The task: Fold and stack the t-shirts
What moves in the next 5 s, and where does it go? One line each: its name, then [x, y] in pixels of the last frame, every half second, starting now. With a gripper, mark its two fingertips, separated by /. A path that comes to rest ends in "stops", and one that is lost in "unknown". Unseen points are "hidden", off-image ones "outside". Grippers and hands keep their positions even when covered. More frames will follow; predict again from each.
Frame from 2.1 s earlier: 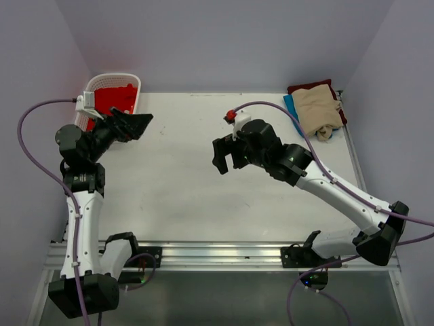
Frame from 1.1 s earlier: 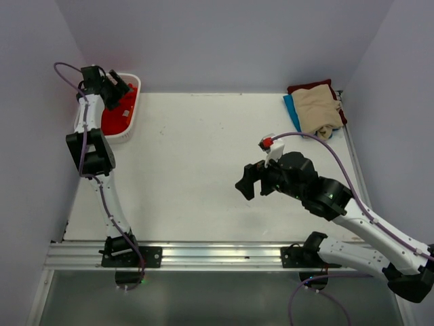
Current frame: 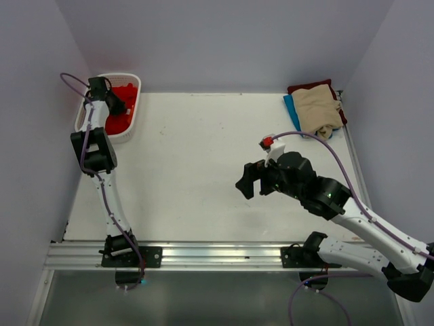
red t-shirt: [113, 109] [119, 103] [127, 93] [176, 107] [189, 151] [179, 157] [176, 151] stops
robot's left gripper: [126, 109]/[126, 109] [124, 102]/[124, 102] [114, 55]/[114, 55] [164, 55]/[164, 55] [162, 65]/[162, 65] [167, 71]/[167, 72] [167, 74]/[167, 74] [167, 77]/[167, 77] [168, 80]/[168, 80] [167, 83]/[167, 83] [168, 84]/[168, 84]
robot's right gripper: [237, 184]/[258, 174] [237, 184]/[258, 174] [236, 184]/[258, 175] [241, 174]/[264, 170] [227, 171]/[249, 166] [222, 188]/[243, 183] [216, 190]/[236, 186] [214, 172]/[229, 170] [211, 175]/[220, 174] [220, 168]/[230, 168] [213, 165]/[221, 165]

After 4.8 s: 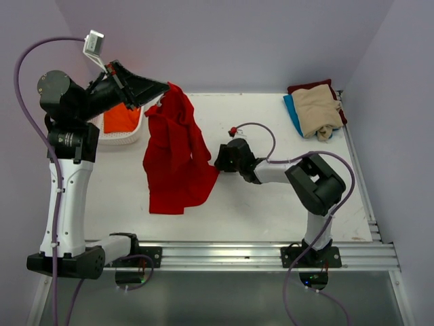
red t-shirt: [177, 154] [177, 154] [179, 155] [188, 157] [234, 153] [232, 169] stops
robot's left gripper: [168, 84]/[168, 84] [168, 84]/[168, 85] [168, 85]/[168, 85] [162, 91]/[162, 91] [162, 170]/[162, 170] [158, 185]/[175, 178] [196, 171]/[213, 175] [214, 172]/[229, 177] [219, 180]/[232, 184] [223, 183]/[234, 186] [226, 188]/[228, 188]
robot's right gripper: [216, 165]/[224, 165] [214, 168]/[221, 168] [214, 169]/[215, 169] [245, 154]/[245, 154] [279, 116]/[279, 116] [279, 125]/[279, 125] [276, 128]/[276, 128] [276, 129]/[276, 129] [278, 130]/[278, 130] stops

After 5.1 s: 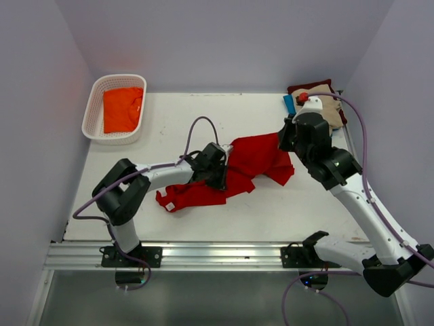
red t-shirt: [232, 170] [220, 165] [217, 163] [231, 163] [207, 166] [183, 184] [227, 181] [224, 176] [219, 200] [215, 246] [236, 211]
robot's left gripper: [226, 188]/[226, 188] [198, 109]/[198, 109] [129, 115]/[130, 115] [138, 68]/[138, 68] [149, 65]/[149, 65] outside [163, 109]/[163, 109] [168, 132]/[168, 132] [147, 101]/[147, 101] [103, 161]/[103, 161] [171, 144]/[171, 144]
robot's right gripper: [281, 132]/[281, 132] [289, 132]/[289, 132] [353, 128]/[353, 128] [338, 95]/[338, 95] [294, 77]/[294, 77] [427, 140]/[427, 140] [290, 114]/[290, 114] [286, 130]/[286, 130] [301, 118]/[301, 118] [353, 132]/[353, 132] [299, 133]/[299, 133]

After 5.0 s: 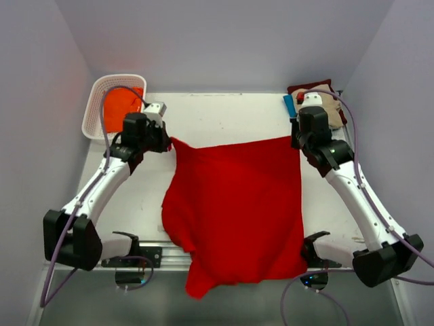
red t-shirt: [236, 212] [236, 199] [234, 188] [233, 176] [185, 141] [218, 164] [224, 170] [220, 198] [217, 205] [216, 196] [216, 187]
robot's left gripper: [171, 140]/[171, 140] [174, 139]/[175, 139] [179, 114]/[179, 114] [188, 108]/[188, 108] [141, 96]/[141, 96] [135, 59]/[136, 59] [176, 62]/[176, 62] [65, 147]/[65, 147] [155, 81]/[155, 81] [185, 124]/[185, 124] [194, 105]/[194, 105]
robot's right gripper: [298, 134]/[298, 134] [298, 129]/[298, 129] [298, 123]/[298, 123] [293, 116]/[293, 116] [343, 119]/[343, 119] [331, 76]/[331, 76] [301, 83]/[301, 83] [378, 138]/[378, 138] [308, 103]/[308, 103] [284, 129]/[284, 129] [289, 119]/[289, 119]

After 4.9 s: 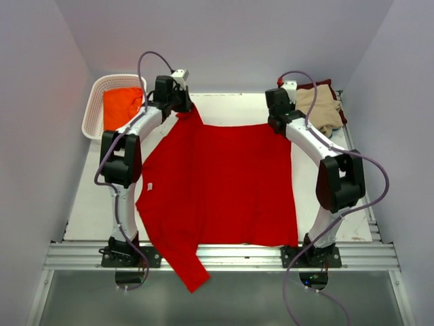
red t-shirt: [216, 188] [216, 181] [216, 181] [216, 181] [215, 181] [209, 171] [213, 166] stops
robot's left gripper: [193, 106]/[193, 106] [185, 106]/[203, 108] [184, 112]/[184, 112] [182, 137]/[182, 137] [177, 138]/[177, 138] [173, 129]/[173, 129] [176, 128]/[176, 128] [178, 111]/[179, 111] [172, 147]/[183, 146] [172, 219]/[183, 217] [179, 246]/[190, 249]
robot's right gripper: [289, 119]/[289, 119] [280, 119]/[301, 122] [277, 121]/[277, 121] [273, 142]/[273, 142] [271, 142]/[271, 142] [275, 133]/[275, 133] [276, 125]/[276, 125] [279, 120]/[289, 121] [271, 115]/[293, 117] [272, 160]/[295, 162] [276, 169]/[300, 171]

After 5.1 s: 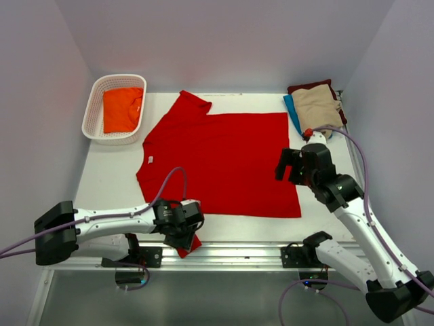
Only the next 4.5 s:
robot's left gripper: [178, 247]/[189, 250] [180, 254]/[184, 255] [190, 242]/[190, 242] [190, 225]/[190, 225] [187, 223]/[187, 223] [188, 223]/[188, 223] [187, 225]/[187, 225] [186, 225]/[186, 225] [180, 220]/[180, 220] [169, 196]/[169, 196]
robot's right gripper: [277, 169]/[300, 172] [280, 170]/[304, 173] [288, 177]/[312, 183] [288, 206]/[308, 219] [291, 202]/[305, 218] [295, 207]/[307, 221] [297, 210]/[303, 217] [299, 213]/[300, 214] [297, 205]/[297, 205] [296, 192]/[296, 192]

